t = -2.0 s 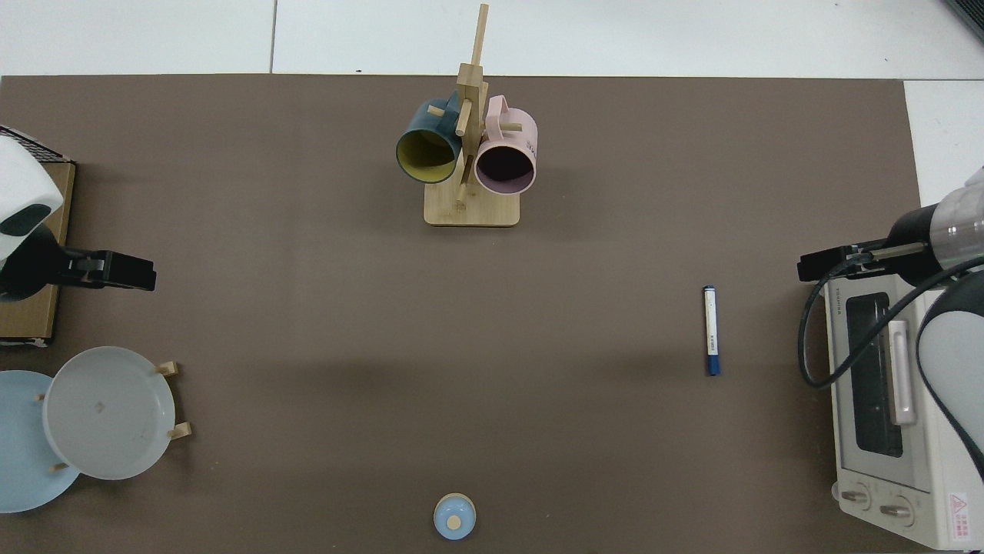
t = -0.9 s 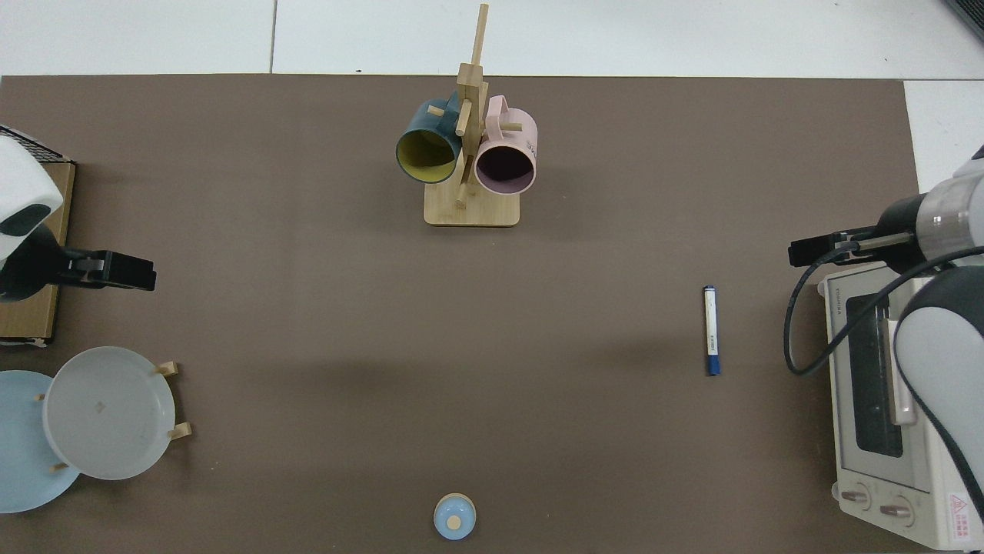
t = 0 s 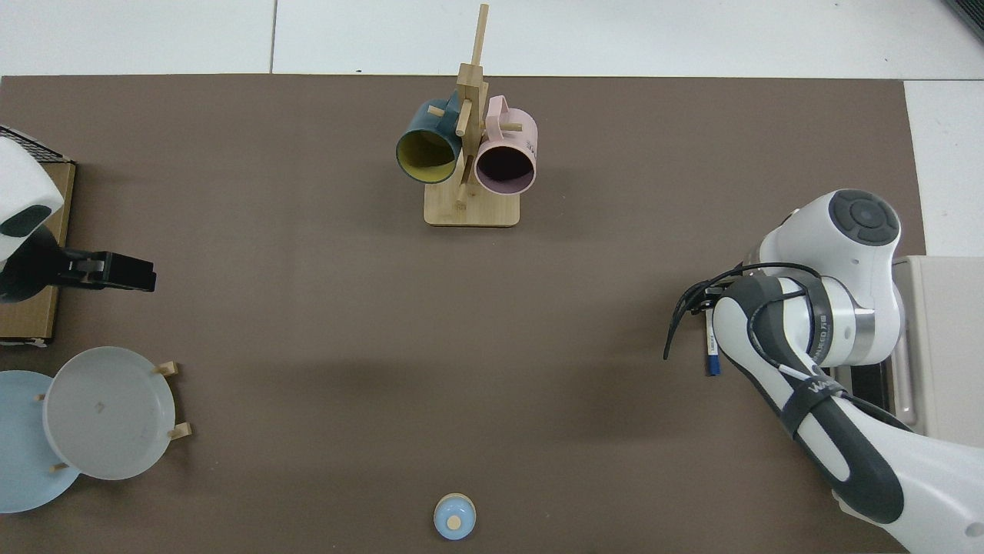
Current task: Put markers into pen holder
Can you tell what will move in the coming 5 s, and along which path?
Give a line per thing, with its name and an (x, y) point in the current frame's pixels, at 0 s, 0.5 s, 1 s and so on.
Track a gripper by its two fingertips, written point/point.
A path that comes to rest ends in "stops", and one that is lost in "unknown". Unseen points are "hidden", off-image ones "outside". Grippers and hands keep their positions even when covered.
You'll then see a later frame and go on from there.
white marker with blue cap: (712, 331) (712, 331) (712, 331) (713, 334) (653, 330) (555, 310) (447, 282) (422, 277) (403, 286) (400, 283) (388, 278)
robot's left gripper: (150, 283)/(70, 280) (151, 283)/(71, 280) (168, 285)/(88, 279) (176, 302)/(111, 261) (202, 328)/(156, 268) (202, 335)/(154, 272) (262, 339)/(225, 264) (305, 312)/(300, 226) (363, 318)/(370, 235) (379, 289)/(381, 273) (358, 288)/(358, 273)
robot's right gripper: (747, 307)/(695, 310) (743, 310)/(693, 312) (728, 310)/(701, 311) (715, 315)/(706, 315) (662, 317)/(653, 311) (588, 306)/(582, 294) (471, 288)/(471, 274) (448, 285)/(449, 271) (436, 296)/(436, 282) (437, 292)/(437, 278) (462, 319)/(452, 248)

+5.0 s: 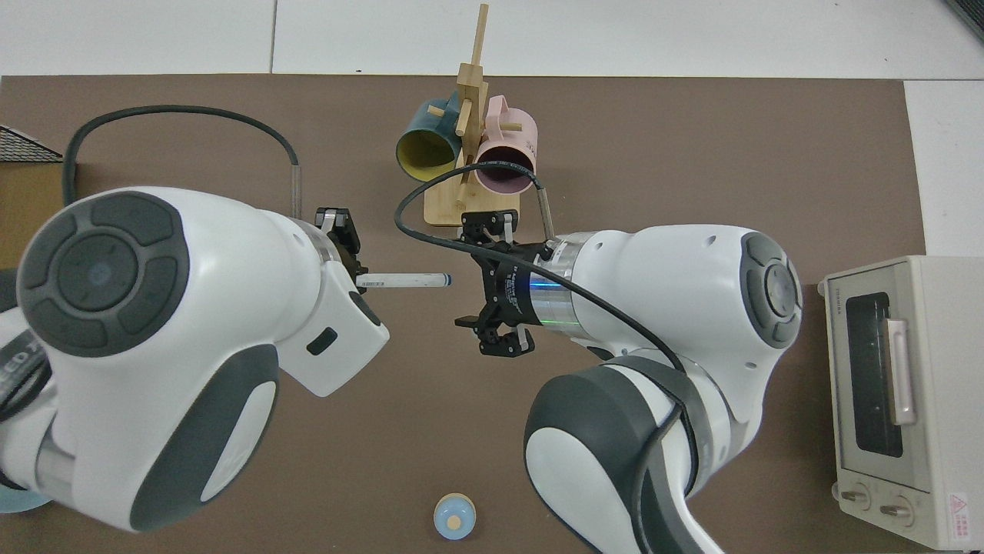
white marker with blue cap: (395, 280) (263, 252) (130, 246) (35, 257) hidden hidden hidden hidden hidden hidden hidden
robot's left gripper: (363, 288)/(363, 273) (219, 265)/(216, 251) (83, 269)/(78, 256) outside outside outside outside outside outside outside outside
robot's right gripper: (457, 318)/(448, 248) (613, 312)/(563, 263) (753, 299)/(689, 278) (865, 291)/(794, 298) (860, 290)/(789, 299) (872, 277)/(799, 287) (879, 274)/(805, 284) stops

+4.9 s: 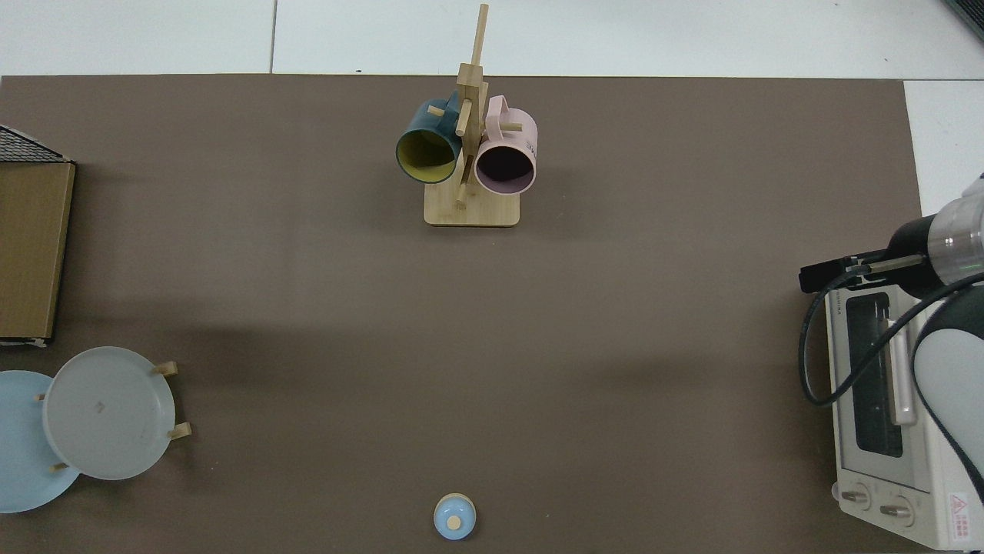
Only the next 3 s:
robot's left gripper: outside outside (55, 308)/(1, 271) (118, 262)/(48, 250) (169, 264)/(90, 263) (185, 284)/(103, 280) (159, 277)/(76, 274)

